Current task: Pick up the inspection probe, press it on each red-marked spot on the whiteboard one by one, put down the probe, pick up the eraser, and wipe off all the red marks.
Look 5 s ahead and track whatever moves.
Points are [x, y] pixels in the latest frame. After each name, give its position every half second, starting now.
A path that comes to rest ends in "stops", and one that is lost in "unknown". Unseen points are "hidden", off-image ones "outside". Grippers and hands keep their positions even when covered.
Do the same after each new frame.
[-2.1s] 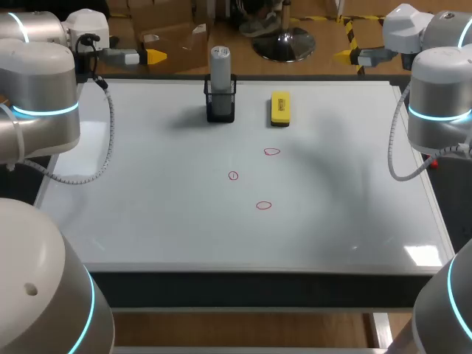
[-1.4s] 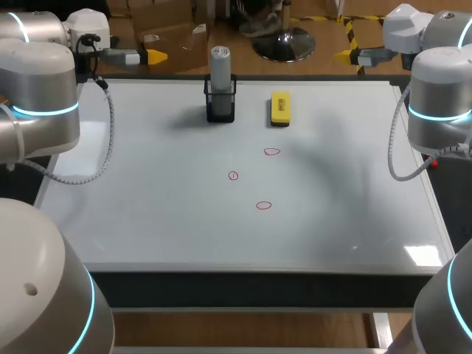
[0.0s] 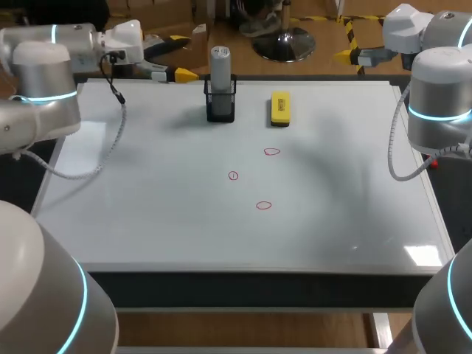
grey cylindrical inspection probe: [221, 81] [221, 81] [221, 81] [221, 80] [222, 79] [222, 77] [223, 69] [220, 52] [215, 38] [186, 38] [157, 50]
robot's left gripper: [193, 55] [212, 63] [225, 67] [232, 66] [233, 66] [232, 64] [233, 53] [230, 34] [225, 19] [195, 19] [165, 33]

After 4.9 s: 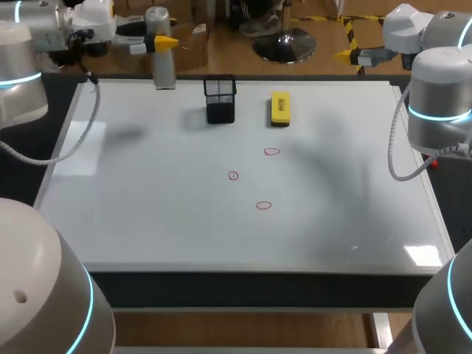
grey cylindrical inspection probe: [161, 48] [142, 60] stops
robot's left gripper: [171, 30] [151, 43] stops
robot's right gripper: [358, 40] [358, 40] [358, 40] [340, 51] [330, 56] [326, 58] [316, 60] [309, 70] [296, 77] [290, 84] [284, 95]

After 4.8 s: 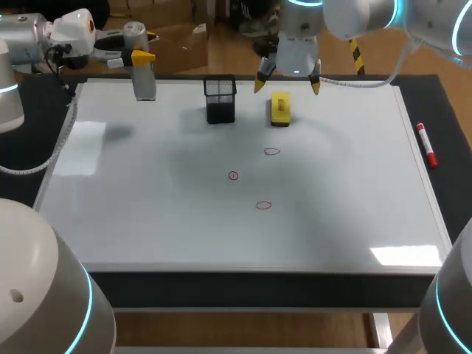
grey cylindrical inspection probe: [140, 61] [140, 61] [140, 61] [140, 61] [140, 61] [140, 61] [140, 61] [140, 61] [140, 61] [143, 65] [150, 75]
yellow whiteboard eraser: [280, 108] [280, 108] [280, 108] [280, 108] [283, 107] [297, 100] [312, 96] [332, 101] [352, 107] [364, 110] [364, 110]
robot's right gripper: [287, 93] [284, 98] [284, 101] [284, 105] [284, 107] [291, 99] [316, 92] [348, 101] [367, 108] stops

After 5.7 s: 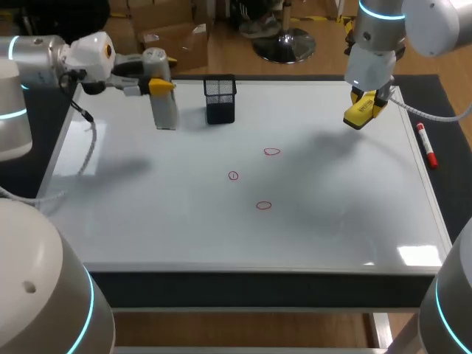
grey cylindrical inspection probe: [160, 88] [184, 106] [207, 123] [225, 136] [230, 141] [231, 143] [231, 143] [231, 142] [219, 136] [186, 143] [157, 156]
robot's left gripper: [170, 71] [199, 98] [223, 112] [238, 119] [243, 125] [243, 126] [243, 128] [243, 128] [231, 119] [198, 126] [156, 137]

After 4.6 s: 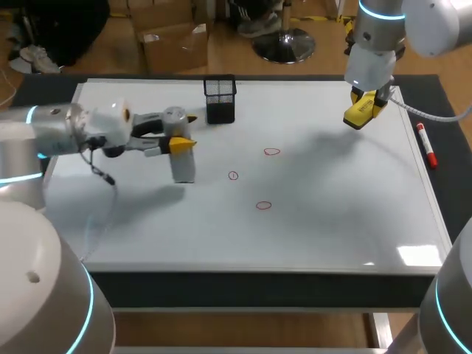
grey cylindrical inspection probe: [179, 145] [152, 159] [125, 173] [121, 176] stops
yellow whiteboard eraser: [364, 110] [364, 110] [364, 110] [360, 111] [318, 126] [273, 134] [234, 155] [223, 167] [221, 174] [223, 175] [234, 172]
robot's left gripper: [189, 128] [148, 142] [127, 154] stops
robot's right gripper: [367, 108] [367, 109] [367, 109] [367, 109] [321, 123] [275, 130] [235, 150] [224, 162] [221, 168] [222, 171] [237, 170]

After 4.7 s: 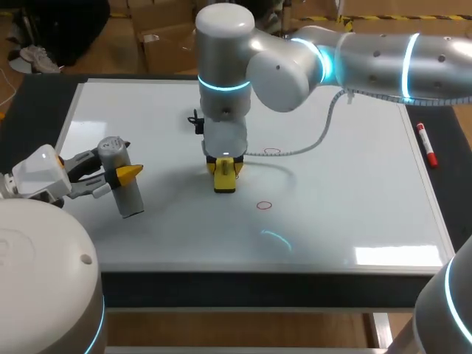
grey cylindrical inspection probe: [121, 177] [121, 177] [121, 177] [121, 177] [121, 177] [121, 177] [124, 176] [129, 173] [152, 162] [175, 149] [202, 136]
yellow whiteboard eraser: [225, 175] [240, 170] [269, 162] [317, 150] [366, 139] [387, 147] [392, 149] stops
robot's left gripper: [128, 155] [127, 155] [127, 155] [127, 155] [127, 155] [127, 155] [127, 155] [136, 152] [158, 141] [185, 129] [211, 118]
robot's right gripper: [226, 170] [242, 170] [266, 151] [318, 134] [370, 137] [395, 146] stops

